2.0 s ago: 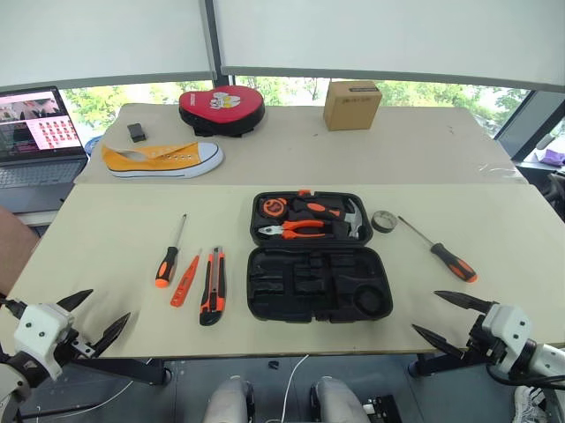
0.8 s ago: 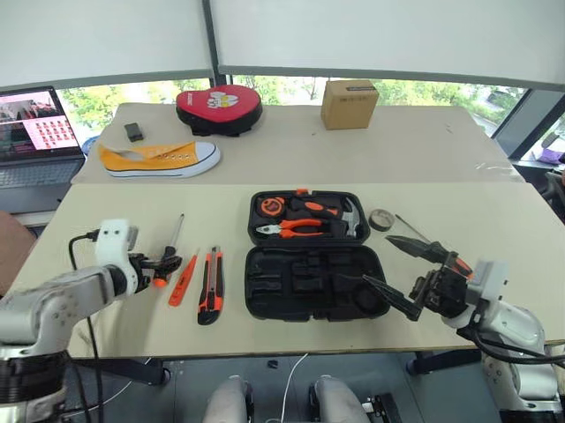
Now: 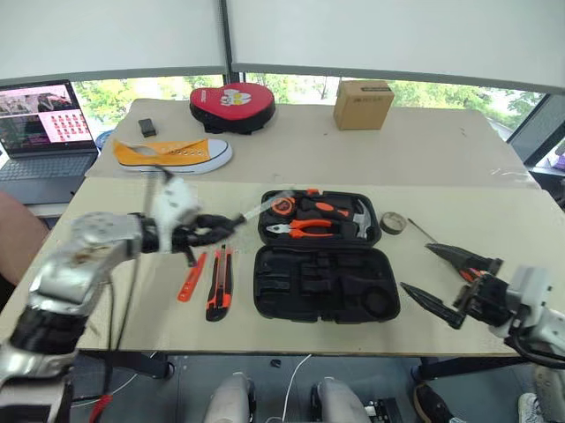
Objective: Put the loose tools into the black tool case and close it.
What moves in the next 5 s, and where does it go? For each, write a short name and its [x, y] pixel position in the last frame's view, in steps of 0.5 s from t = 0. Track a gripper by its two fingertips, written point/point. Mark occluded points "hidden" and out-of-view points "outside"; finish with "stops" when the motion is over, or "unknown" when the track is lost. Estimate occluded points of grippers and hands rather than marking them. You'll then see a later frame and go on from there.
black and orange screwdriver: [231, 224] [303, 258] [302, 253] stops
black and orange screwdriver: [443, 252] [443, 252] [443, 252] [443, 252] [443, 252] [443, 252] [443, 252] [443, 252] [416, 254] [370, 257] [341, 260]
left gripper: [231, 220]/[235, 228] [299, 256]/[302, 260] [307, 253]/[312, 263] [300, 247]/[306, 257] [288, 230]/[294, 247] [275, 212]/[282, 236] [227, 242]/[236, 280] [233, 251]/[240, 294] [232, 253]/[241, 295] [224, 255]/[236, 296] [219, 255]/[233, 295]
right gripper: [425, 245]/[400, 282] [433, 256]/[408, 293] [423, 261]/[399, 298] [431, 268]/[405, 302] [460, 274]/[428, 301] [488, 280]/[452, 300] [499, 260]/[466, 280] [466, 256]/[450, 265] [430, 255]/[421, 263] [384, 254]/[378, 263] [355, 254]/[350, 262]

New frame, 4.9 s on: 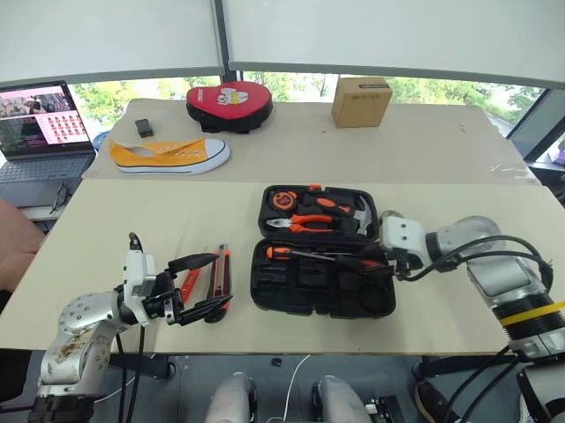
black and orange screwdriver: [343, 260] [337, 261] [332, 262] [330, 263] [328, 263] [324, 263] [332, 264] stops
orange voltage tester pen: [186, 279] [186, 279] [186, 279] [186, 279] [186, 279] [186, 279] [186, 279] [186, 279] [189, 277] [188, 250] [238, 256]
left gripper: [219, 256]/[233, 295] [219, 254]/[233, 294] [219, 252]/[234, 292] [220, 252]/[235, 292] [220, 253]/[235, 292] [220, 256]/[234, 294] [89, 301]/[122, 315] [141, 276]/[172, 287] [175, 269]/[195, 275] [186, 243]/[196, 251] [236, 252]/[241, 260]
right gripper: [357, 255]/[352, 263] [347, 253]/[343, 262] [338, 252]/[335, 261] [330, 255]/[327, 261] [325, 256]/[322, 261] [317, 256]/[314, 262] [378, 250]/[370, 287] [379, 247]/[371, 292] [375, 246]/[366, 292] [395, 251]/[384, 297] [406, 256]/[392, 301]

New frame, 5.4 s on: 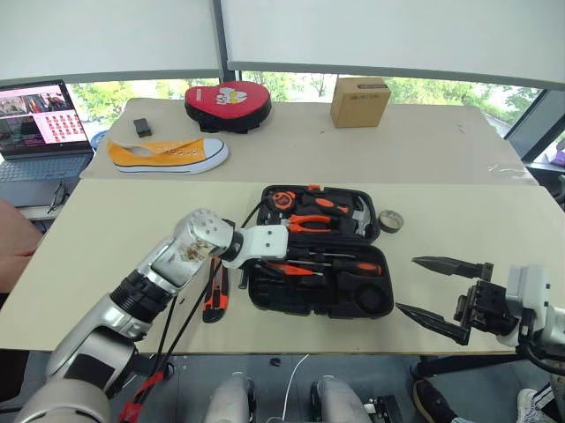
orange and black utility knife: [215, 286] [215, 286] [215, 286] [215, 286] [215, 286] [215, 286] [215, 286] [215, 286] [214, 286] [231, 266] [300, 277]
left gripper: [284, 267]/[286, 276] [291, 267]/[292, 277] [295, 252]/[294, 271] [297, 254]/[297, 268] [278, 270]/[283, 276] [176, 290]/[196, 301] [115, 294]/[147, 309] [188, 275]/[218, 283] [208, 279]/[231, 286] [225, 258]/[234, 275] [286, 270]/[293, 288]
right gripper: [411, 259]/[395, 304] [410, 259]/[392, 302] [405, 260]/[388, 303] [402, 261]/[385, 304] [403, 261]/[387, 304] [411, 264]/[398, 307] [409, 261]/[398, 306] [388, 255]/[380, 307] [387, 260]/[381, 313] [403, 258]/[395, 308] [421, 266]/[412, 312]

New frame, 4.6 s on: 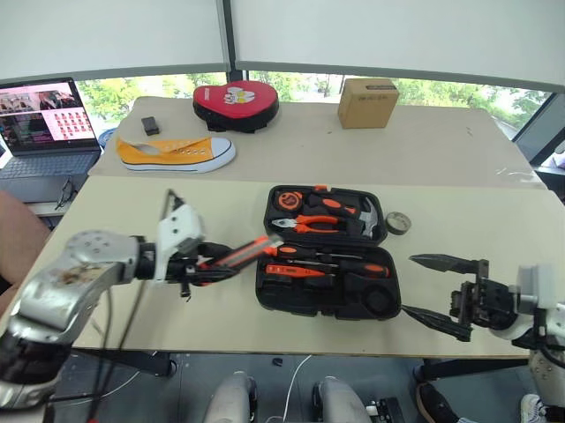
orange and black utility knife: [237, 259] [316, 282] [313, 292] [309, 292] [308, 293] [309, 293] [308, 293] [308, 293] stops
left gripper: [231, 250]/[237, 271] [300, 275]/[306, 293] [300, 284]/[305, 302] [321, 260]/[322, 284] [317, 281]/[320, 289] [318, 289]/[322, 295] [315, 279]/[317, 284] [317, 275]/[320, 279] [305, 247]/[306, 255] [214, 219]/[228, 250] [242, 221]/[257, 253]
right gripper: [409, 257]/[400, 306] [424, 269]/[415, 314] [424, 276]/[412, 321] [424, 274]/[412, 319] [422, 273]/[408, 317] [420, 272]/[406, 316] [420, 274]/[404, 316] [422, 272]/[405, 312] [436, 273]/[413, 306] [466, 250]/[433, 275] [408, 204]/[395, 232]

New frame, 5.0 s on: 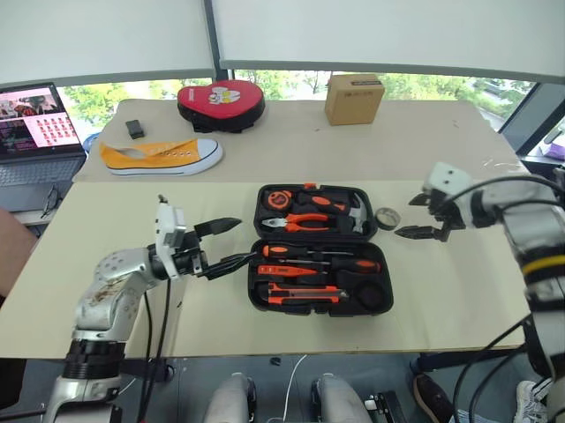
black and orange screwdriver: [337, 263] [337, 263] [337, 263] [337, 263] [337, 263] [337, 263] [339, 267] [340, 273] stops
orange voltage tester pen: [290, 269] [290, 269] [290, 269] [290, 269] [290, 269] [290, 269] [291, 274] [292, 280] stops
orange and black utility knife: [304, 293] [304, 293] [304, 293] [304, 293] [304, 293] [304, 293] [304, 298] [305, 304] stops
roll of black tape: [387, 221] [386, 222] [382, 225] [376, 275] [374, 291] [375, 295] [376, 301] [377, 306] [378, 307] stops
black plastic tool case: [320, 251] [320, 251] [320, 251] [320, 251] [320, 251] [320, 251] [321, 255] [322, 261] [324, 261] stops
left gripper: [242, 221]/[257, 253] [245, 222]/[261, 255] [250, 244]/[259, 287] [258, 269]/[258, 317] [259, 271]/[259, 317] [233, 240]/[242, 266] [240, 238]/[248, 253] [259, 246]/[261, 252] [265, 239]/[265, 243] [267, 224]/[267, 229] [272, 218]/[272, 222]
right gripper: [408, 204]/[395, 232] [388, 214]/[383, 232] [381, 224]/[378, 236] [377, 278]/[372, 291] [374, 293]/[369, 310] [391, 249]/[388, 275] [387, 243]/[385, 262] [377, 249]/[376, 256] [376, 239]/[375, 244] [373, 226]/[373, 231] [374, 229]/[373, 234]

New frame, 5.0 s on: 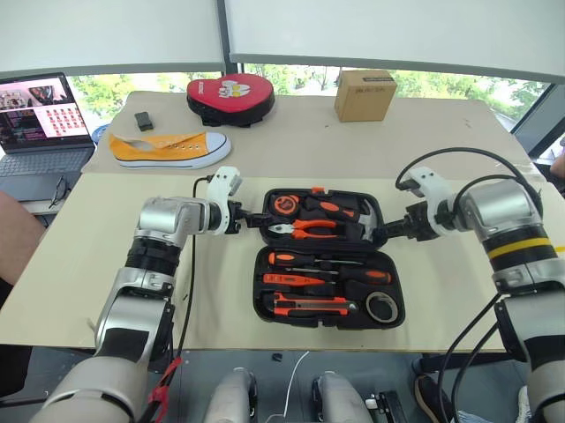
black and orange screwdriver: [344, 273] [342, 266] [341, 261] hidden hidden hidden hidden hidden hidden hidden hidden
orange and black utility knife: [309, 305] [310, 297] [312, 293] hidden hidden hidden hidden hidden hidden hidden hidden
roll of black tape: [381, 307] [381, 295] [381, 288] hidden hidden hidden hidden hidden hidden hidden hidden
black plastic tool case: [327, 261] [325, 250] [324, 251] [324, 282] [326, 282] [320, 278] [302, 256] [306, 256] [308, 257] [303, 259] [302, 260]
left gripper: [272, 218]/[272, 222] [261, 210]/[261, 215] [244, 217]/[249, 226] [220, 254]/[230, 275] [245, 239]/[248, 246] [259, 239]/[259, 244] [239, 252]/[239, 256] [298, 245]/[299, 249] [328, 251]/[330, 254] [322, 252]/[324, 256] [320, 252]/[322, 256]
right gripper: [374, 229]/[373, 234] [370, 220]/[370, 225] [385, 225]/[383, 234] [413, 263]/[403, 282] [395, 322]/[392, 336] [364, 318]/[362, 322] [345, 263]/[344, 267] [371, 289]/[369, 293] [355, 295]/[354, 297] [349, 285]/[348, 289] [345, 285]/[344, 289]

